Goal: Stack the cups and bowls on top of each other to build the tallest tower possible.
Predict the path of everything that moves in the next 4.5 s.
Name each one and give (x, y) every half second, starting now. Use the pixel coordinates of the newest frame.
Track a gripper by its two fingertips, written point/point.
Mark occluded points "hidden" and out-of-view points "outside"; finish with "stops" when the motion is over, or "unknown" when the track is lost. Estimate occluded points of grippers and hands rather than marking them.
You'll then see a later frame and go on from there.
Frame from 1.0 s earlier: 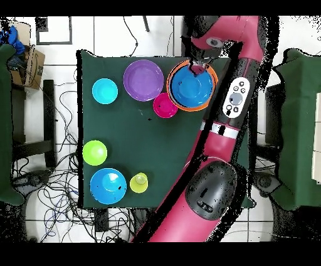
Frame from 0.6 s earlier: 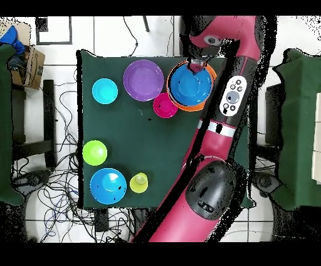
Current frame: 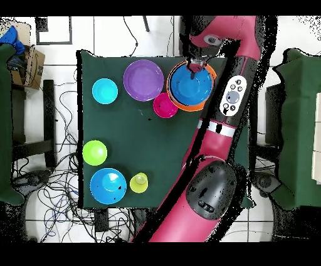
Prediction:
gripper: (192, 76)/(194, 68) (196, 77)/(198, 68) (200, 79)/(202, 71) (203, 81)/(205, 73) (209, 77)/(213, 69) (208, 70)/(212, 61) (202, 65)/(205, 55) (199, 67)/(203, 56) (213, 65)/(223, 54) (196, 67)/(210, 60)

